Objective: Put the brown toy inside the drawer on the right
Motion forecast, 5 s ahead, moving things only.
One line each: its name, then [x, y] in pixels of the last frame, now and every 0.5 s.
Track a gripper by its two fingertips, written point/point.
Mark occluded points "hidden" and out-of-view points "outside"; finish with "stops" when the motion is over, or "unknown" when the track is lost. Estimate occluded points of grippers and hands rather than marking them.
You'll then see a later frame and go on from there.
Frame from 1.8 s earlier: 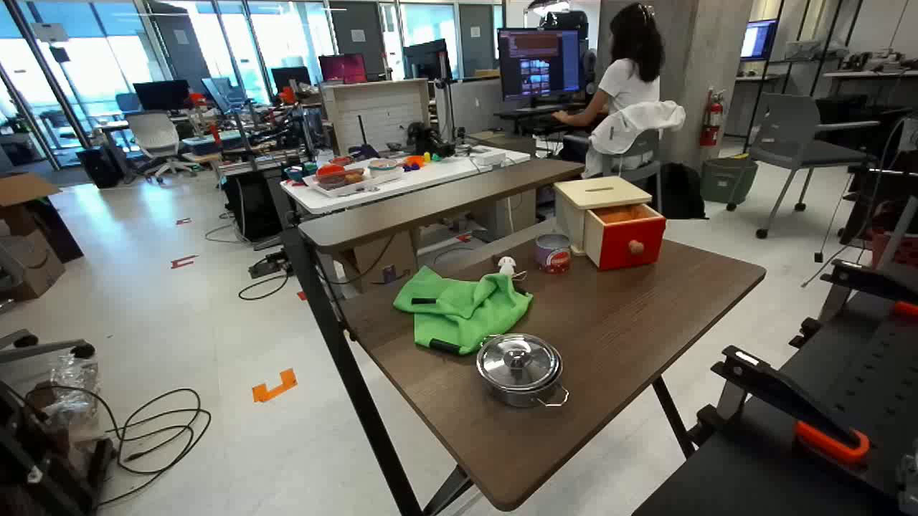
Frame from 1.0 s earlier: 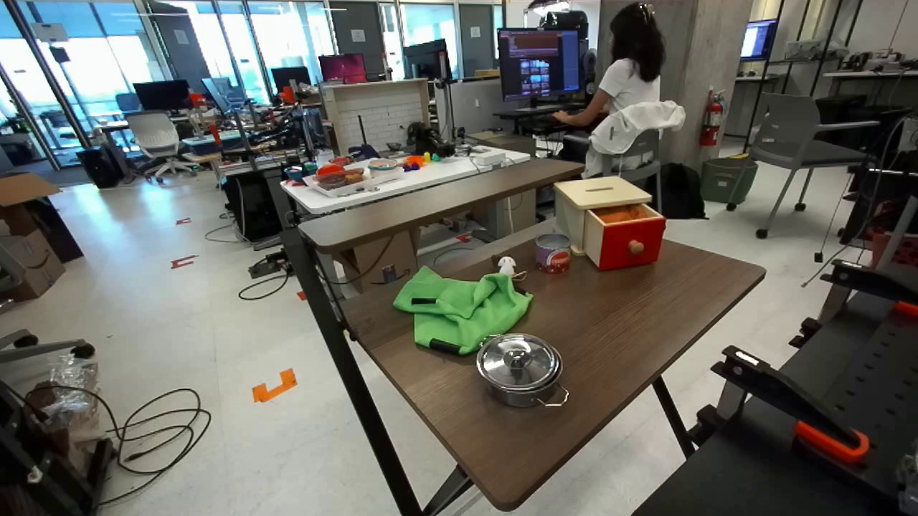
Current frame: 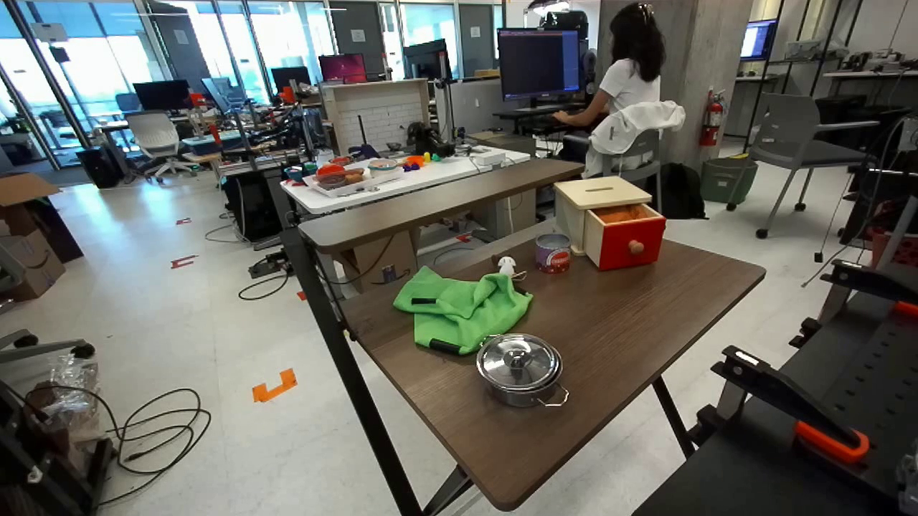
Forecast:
gripper: outside outside [802, 5]/[722, 8] [662, 98]/[590, 101] [572, 153]/[506, 154] [532, 186]/[473, 187] [515, 206]/[461, 205] [527, 224]/[476, 225] [535, 245]/[486, 246] [537, 254]/[490, 255] [526, 264]/[500, 264]

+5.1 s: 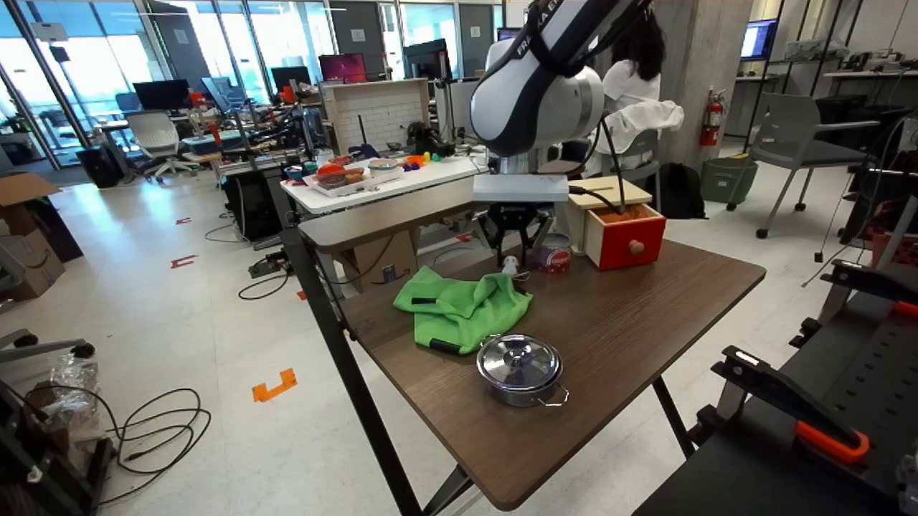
small brown and white plush toy: [511, 272] [510, 272] [506, 260] [518, 234] [567, 188] [595, 172] [613, 169] [630, 167] [637, 184] [638, 199] [635, 211]
gripper: [524, 264]/[501, 265] [514, 264]/[508, 264] [509, 255]/[503, 255] [519, 229]/[513, 229] [570, 183]/[563, 183] [617, 152]/[610, 152] [630, 151]/[623, 150] [636, 163]/[629, 162] [643, 180]/[636, 180] [645, 195]/[639, 194] [640, 204]/[634, 204]

